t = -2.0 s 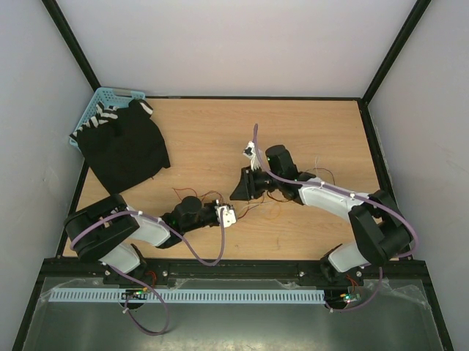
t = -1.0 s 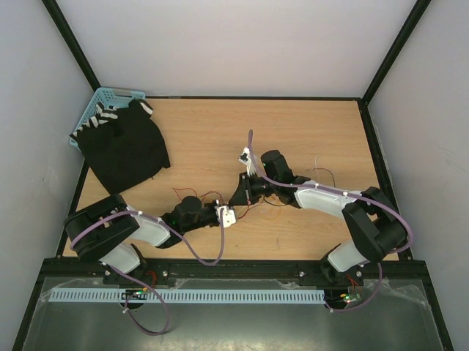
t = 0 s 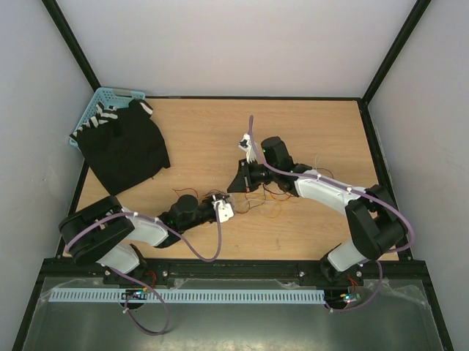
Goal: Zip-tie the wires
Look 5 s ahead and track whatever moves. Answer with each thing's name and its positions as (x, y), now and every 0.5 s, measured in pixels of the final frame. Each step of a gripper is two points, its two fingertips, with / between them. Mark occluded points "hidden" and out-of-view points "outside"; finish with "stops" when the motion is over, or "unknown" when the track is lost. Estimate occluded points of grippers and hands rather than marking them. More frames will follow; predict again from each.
white zip tie: (232, 200) (236, 203) (237, 200) (239, 199) (240, 199) (242, 199) (241, 195) (241, 189) (239, 189) (235, 195) (235, 196)
robot's left gripper: (231, 196)/(234, 206) (214, 185)/(226, 201) (219, 190)/(231, 201) (230, 187)/(240, 196) (234, 188)/(241, 193) (238, 188)/(241, 190) (240, 187)/(242, 188) (242, 187)/(243, 188) (236, 199)/(237, 200) (234, 196)/(235, 197) (234, 194)/(235, 195)
robot's right gripper: (228, 190)/(228, 190) (235, 189)/(235, 189) (237, 184)/(237, 184) (237, 184)/(237, 184) (237, 185)/(237, 185) (238, 186)/(238, 186) (240, 184)/(240, 184) (244, 176)/(244, 176) (248, 155)/(248, 155) (244, 170)/(253, 171) (231, 187)/(240, 188)

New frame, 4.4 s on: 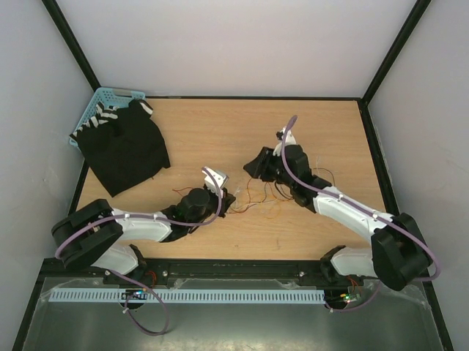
bundle of coloured wires: (255, 197) (255, 198) (255, 199) (255, 197) (255, 196) (254, 195) (254, 195) (252, 195) (243, 196) (238, 196) (237, 197)
white zip tie: (235, 195) (235, 196) (235, 197) (236, 190) (236, 184) (236, 180) (236, 180) (235, 177) (231, 163) stops
robot's left gripper: (234, 196)/(235, 197) (234, 194)/(235, 195) (234, 194)/(235, 195) (235, 191)/(236, 192) (233, 192)/(234, 192) (231, 192)/(233, 193) (231, 193)/(232, 194) (225, 193)/(226, 193) (218, 181)/(220, 182) stops
robot's right gripper: (244, 167)/(253, 167) (231, 187)/(240, 187) (233, 189)/(235, 190) (238, 179)/(238, 179) (241, 169)/(241, 169) (242, 159)/(242, 159) (244, 157)/(244, 157) (241, 151)/(250, 147) (249, 165)/(265, 151) (237, 184)/(245, 168) (233, 187)/(241, 172)

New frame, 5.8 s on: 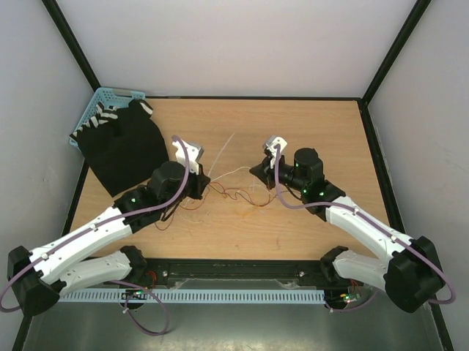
white zip tie: (220, 154) (214, 151) (210, 150) (209, 150) (211, 150) (213, 149) (214, 148) (215, 148) (216, 148) (209, 144) (203, 141)
robot's left gripper: (207, 177)/(209, 178) (201, 176)/(203, 177) (199, 175)/(200, 175) (197, 174)/(199, 175) (199, 171)/(201, 172) (200, 172)/(202, 172) (201, 171)/(203, 172) (202, 172)/(204, 173) (203, 172)/(204, 172) (197, 168)/(199, 169) (192, 167)/(194, 167)
robot's right gripper: (251, 169)/(251, 169) (269, 162)/(269, 162) (277, 160)/(277, 160) (269, 165)/(279, 160) (246, 182)/(253, 172) (233, 199)/(238, 188) (224, 199)/(229, 187) (223, 195)/(226, 188) (223, 195)/(223, 193) (229, 189)/(229, 189) (255, 177)/(255, 177)

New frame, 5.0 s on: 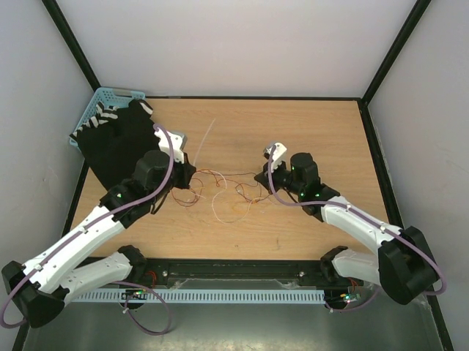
bundle of coloured wires: (225, 193) (225, 191) (226, 193) (224, 198) (224, 202) (224, 203) (225, 203) (225, 203) (231, 198) (236, 194) (240, 191)
white zip tie: (203, 141) (200, 142) (198, 141) (200, 142) (202, 143) (203, 144) (203, 145) (204, 145) (197, 143) (191, 141) (186, 140)
robot's left gripper: (193, 167)/(194, 167) (189, 167)/(191, 167) (187, 166)/(189, 167) (189, 168)/(191, 168) (190, 168)/(191, 168) (191, 169)/(193, 169) (192, 169)/(193, 169) (191, 169)/(193, 169) (186, 168)/(187, 168) (181, 167)/(183, 167) (177, 166)/(179, 167)
robot's right gripper: (255, 177)/(255, 177) (269, 172)/(269, 172) (278, 172)/(278, 172) (263, 178)/(269, 174) (240, 186)/(246, 179) (229, 185)/(237, 177) (225, 195)/(232, 188) (230, 195)/(230, 195) (263, 167)/(263, 167) (291, 168)/(291, 168) (305, 168)/(305, 168)

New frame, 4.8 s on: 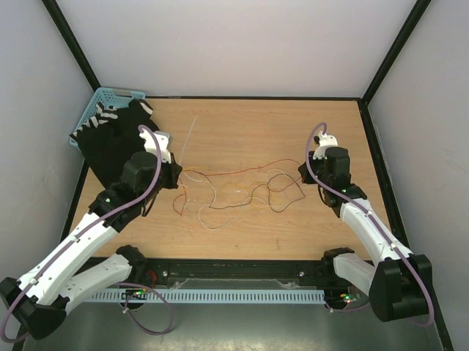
bundle of coloured wires: (240, 191) (240, 191) (241, 192) (244, 192) (245, 192) (243, 194) (239, 198) (234, 201) stops
white zip tie: (187, 140) (185, 140) (184, 142) (182, 144) (180, 147) (182, 148) (186, 148) (190, 149) stops
robot's right gripper: (300, 168)/(300, 168) (311, 170)/(311, 170) (315, 172)/(315, 172) (323, 171)/(323, 171) (333, 173)/(333, 173) (314, 168)/(323, 171) (255, 171)/(263, 166) (224, 182)/(230, 176) (212, 193)/(216, 187) (210, 177)/(216, 170) (213, 186)/(218, 181)

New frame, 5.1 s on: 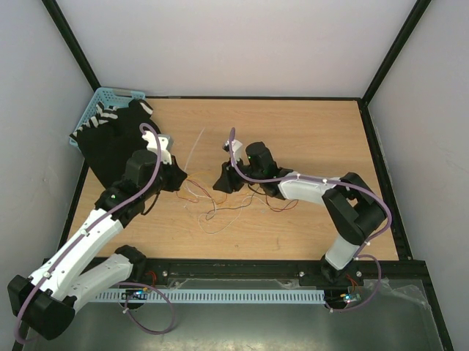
robot's right gripper: (213, 187)/(217, 184) (212, 184)/(212, 184) (212, 185)/(215, 180) (208, 191)/(211, 188) (205, 185)/(205, 185) (205, 186)/(208, 182) (210, 181)/(216, 173) (209, 191)/(213, 185) (209, 190)/(209, 190) (209, 180)/(209, 180) (214, 169)/(214, 169)

